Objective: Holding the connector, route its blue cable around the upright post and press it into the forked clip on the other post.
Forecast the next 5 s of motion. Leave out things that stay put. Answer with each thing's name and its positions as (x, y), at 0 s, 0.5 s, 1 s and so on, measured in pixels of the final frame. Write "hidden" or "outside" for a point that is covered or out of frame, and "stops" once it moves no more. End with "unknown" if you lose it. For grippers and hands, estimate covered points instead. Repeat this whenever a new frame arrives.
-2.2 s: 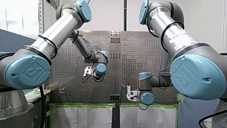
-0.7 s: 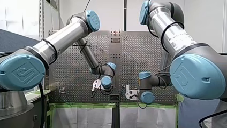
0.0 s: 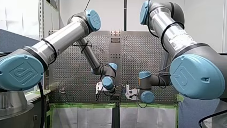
robot's left gripper: (113, 90) (113, 91) (111, 90) (111, 90) (112, 90) (112, 90) (111, 90) (112, 90) (114, 89) (115, 88) (116, 86)

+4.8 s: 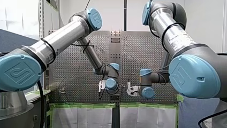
thin blue cable with connector: (98, 80) (99, 80) (99, 79) (100, 79) (101, 78) (103, 78) stops
robot's right gripper: (137, 89) (139, 87) (141, 86) (143, 84) (146, 83) (148, 82) (149, 82) (149, 84) (150, 85) stops

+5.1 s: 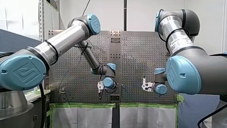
robot's left gripper: (114, 86) (115, 87) (116, 89) (117, 92) (118, 89) stops
robot's right gripper: (151, 85) (151, 85) (151, 85) (151, 85) (151, 85) (151, 86) (149, 88) (147, 86) (146, 87) (143, 89) (142, 87)

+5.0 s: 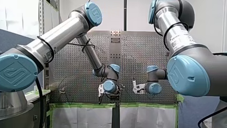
robot's left gripper: (117, 91) (117, 91) (117, 91) (116, 89) (114, 89) (111, 89) (112, 90) (112, 90) (113, 90) (114, 90) (114, 91)
robot's right gripper: (142, 87) (141, 84) (142, 86) (142, 89) (139, 89) (137, 89) (137, 89) (138, 89) (140, 88) (142, 88) (144, 89)

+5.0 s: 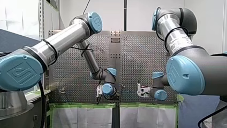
robot's left gripper: (114, 91) (115, 89) (116, 89) (116, 88) (115, 88) (115, 87) (115, 86) (114, 85) (114, 85) stops
robot's right gripper: (144, 89) (145, 88) (147, 87) (148, 87) (148, 87) (149, 86) (149, 85) stops

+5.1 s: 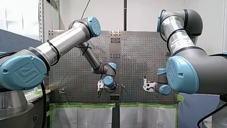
robot's left gripper: (114, 87) (117, 88) (119, 88) (120, 88) (120, 88) (120, 88) (121, 87) (122, 87) (122, 87) (121, 88) (120, 82)

